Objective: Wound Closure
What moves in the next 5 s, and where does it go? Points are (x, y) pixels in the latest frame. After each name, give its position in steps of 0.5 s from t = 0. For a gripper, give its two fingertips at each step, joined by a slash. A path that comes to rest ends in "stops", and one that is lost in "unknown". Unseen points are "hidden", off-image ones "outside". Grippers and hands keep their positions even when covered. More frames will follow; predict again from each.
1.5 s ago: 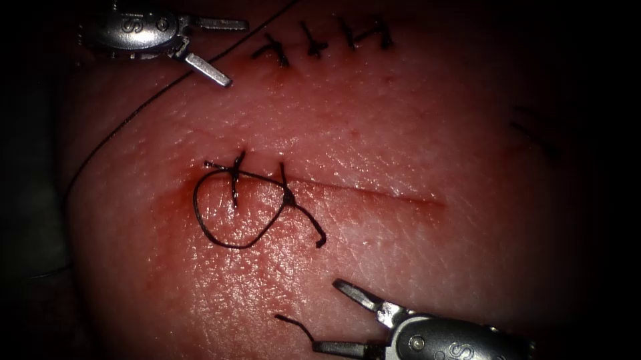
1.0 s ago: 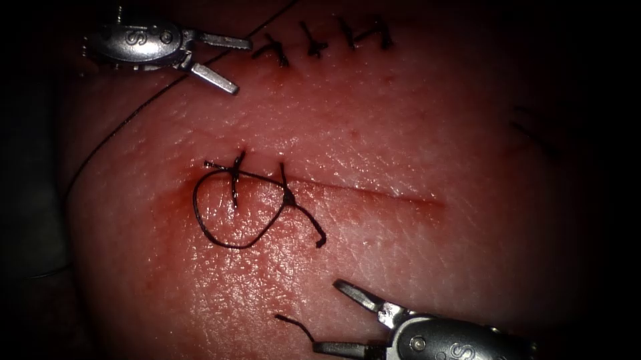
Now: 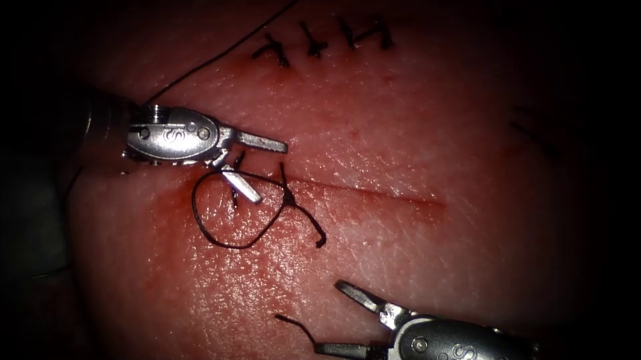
long black suture strand: (240, 208) (242, 208) (243, 208) (233, 197) (215, 203) (228, 231) (240, 247) (256, 229) (258, 222) (252, 243) (248, 248)
short black suture tail: (311, 223) (311, 223) (311, 223) (311, 223) (311, 223) (311, 223) (311, 222) (305, 221) (291, 223) (301, 222) (302, 222)
left gripper: (286, 149)/(259, 201) (292, 170)/(276, 201) (297, 190)/(292, 201) (283, 156)/(278, 166) (245, 137)/(240, 148) (249, 157)/(246, 169) (257, 168)/(255, 181) (274, 156)/(274, 166) (273, 158)/(273, 168) (248, 184)/(250, 194) (253, 180)/(255, 190)
right gripper: (338, 285)/(317, 349) (338, 285)/(317, 349) (338, 285)/(317, 349) (334, 287)/(312, 350) (309, 306)/(304, 316) (297, 262)/(292, 272) (264, 227)/(259, 238) (234, 221)/(229, 232) (209, 218)/(204, 230) (216, 219)/(210, 228) (191, 225)/(185, 234)

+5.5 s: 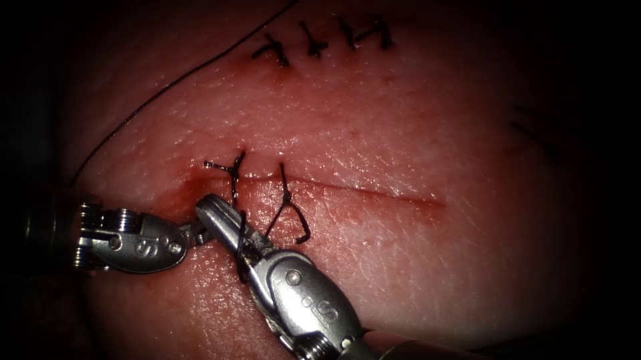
long black suture strand: (257, 244) (266, 253) (277, 264) (285, 270) (289, 270) (288, 265) (293, 262) (298, 260) (301, 256) stops
short black suture tail: (302, 222) (303, 226) (308, 243) (314, 246) (317, 247) (316, 246) (317, 240) (319, 235) (311, 229) (309, 225) (305, 223)
left gripper: (234, 219)/(237, 229) (234, 238)/(238, 248) (235, 232)/(239, 243) (242, 246)/(245, 258) (248, 245)/(251, 258) (252, 246)/(255, 259) (254, 248)/(257, 261) (256, 251)/(259, 264) (260, 248)/(263, 261) stops
right gripper: (209, 197)/(198, 206) (238, 190)/(225, 196) (252, 230)/(239, 236) (281, 238)/(268, 241) (294, 242)/(276, 245) (307, 248)/(258, 258) (317, 239)/(272, 246) (327, 230)/(285, 234) (317, 221)/(287, 227) (322, 212)/(286, 221) (318, 208)/(297, 213)

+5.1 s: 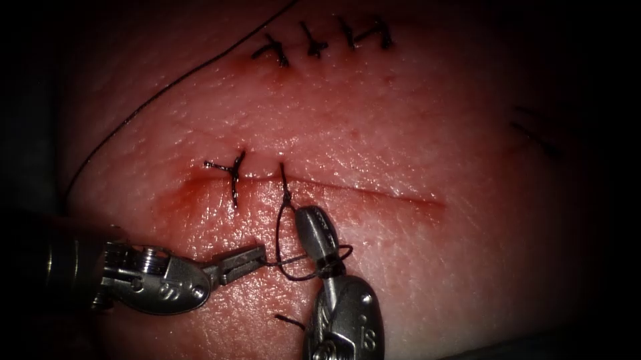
long black suture strand: (302, 254) (295, 244) (295, 193) (304, 140) (312, 97) (317, 93) (316, 95) (309, 96) (303, 97) (293, 97) (283, 97)
short black suture tail: (303, 222) (294, 217) (298, 216) (293, 224) (290, 230) (290, 232) (284, 236) (279, 245) (274, 253) (272, 257) (270, 259)
left gripper: (263, 249)/(265, 262) (254, 195)/(257, 208) (292, 78)/(294, 90) outside outside outside outside outside outside outside outside
right gripper: (314, 208)/(301, 211) (301, 210)/(288, 214) (302, 212)/(292, 219) (296, 226)/(286, 233) (291, 239)/(280, 246) (289, 244)/(278, 251) (281, 249)/(269, 255) (287, 250)/(257, 267) (293, 252)/(244, 279) (303, 230)/(250, 261) (313, 202)/(262, 236)

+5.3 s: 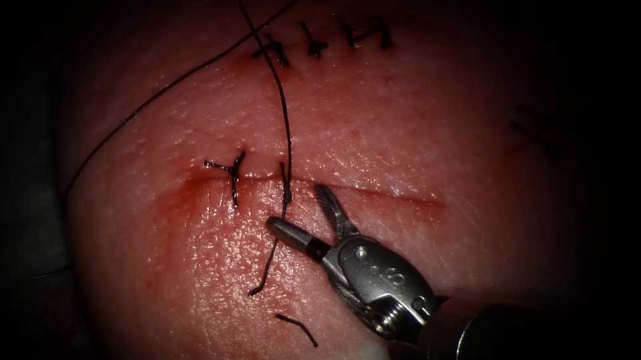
long black suture strand: (277, 97) (266, 95) (255, 93) (245, 92) (246, 92) (246, 92) (241, 106) (236, 119) (322, 207) hidden hidden
left gripper: outside outside outside outside outside outside outside outside (372, 118)/(372, 135) (433, 243)/(432, 259) (485, 335)/(482, 347)
right gripper: (319, 185)/(268, 221) (302, 160)/(251, 193) (284, 135)/(233, 165) (276, 124)/(231, 157) (255, 125)/(209, 161) (254, 121)/(210, 158) (280, 131)/(236, 169) (306, 140)/(262, 181) (416, 151)/(370, 190) (517, 154)/(474, 184) (551, 152)/(511, 176)

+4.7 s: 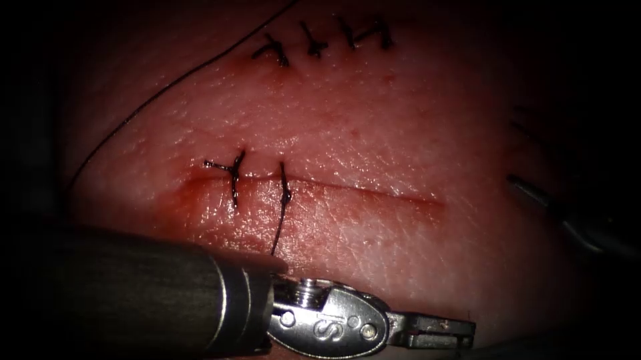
short black suture tail: (267, 260) (267, 260) (267, 260) (267, 260) (267, 260) (267, 260) (268, 259) (269, 256) (271, 247) (272, 236) (272, 228)
left gripper: (474, 327)/(472, 342) (493, 340)/(489, 351) (422, 255)/(386, 333) (371, 234)/(341, 324) (323, 221)/(301, 313) (286, 235)/(281, 299) (259, 248)/(264, 288) (254, 265)/(256, 284) (251, 258)/(251, 268) (250, 238)/(250, 248) (256, 230)/(256, 241)
right gripper: (549, 153)/(509, 178) (552, 151)/(513, 175) (543, 145)/(502, 173) (527, 146)/(482, 176) (507, 148)/(462, 179) (471, 155)/(436, 182) (451, 159)/(421, 184) (449, 160)/(419, 186) (407, 169)/(377, 211) (341, 186)/(318, 244) (291, 189)/(278, 245)

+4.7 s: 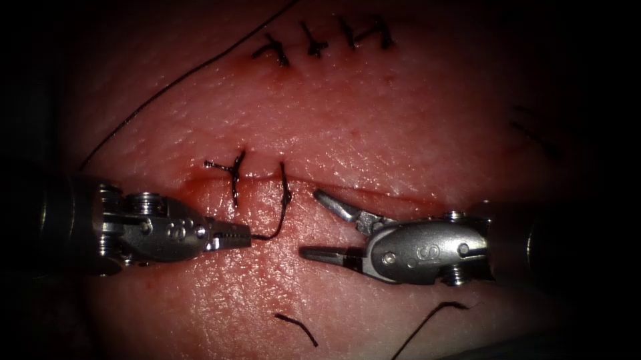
short black suture tail: (272, 231) (272, 226) (272, 227) (272, 228) (271, 231) (271, 238) (297, 268) (356, 316) (388, 331) (376, 313) (365, 295)
left gripper: (250, 232)/(250, 242) (259, 229)/(259, 241) (261, 231)/(261, 243) (262, 233)/(262, 246) (262, 237)/(262, 250) (262, 244)/(262, 257) (287, 273)/(286, 286) (344, 323)/(341, 336) (376, 329)/(370, 349) (367, 282)/(354, 325) (359, 235)/(338, 301)
right gripper: (316, 194)/(301, 252) (275, 186)/(262, 241) (257, 180)/(247, 236) (238, 174)/(232, 232) (230, 170)/(224, 226) (238, 185)/(233, 219) (310, 193)/(298, 230) (411, 194)/(389, 250) (430, 195)/(405, 251) (426, 198)/(400, 254) (422, 201)/(396, 257)

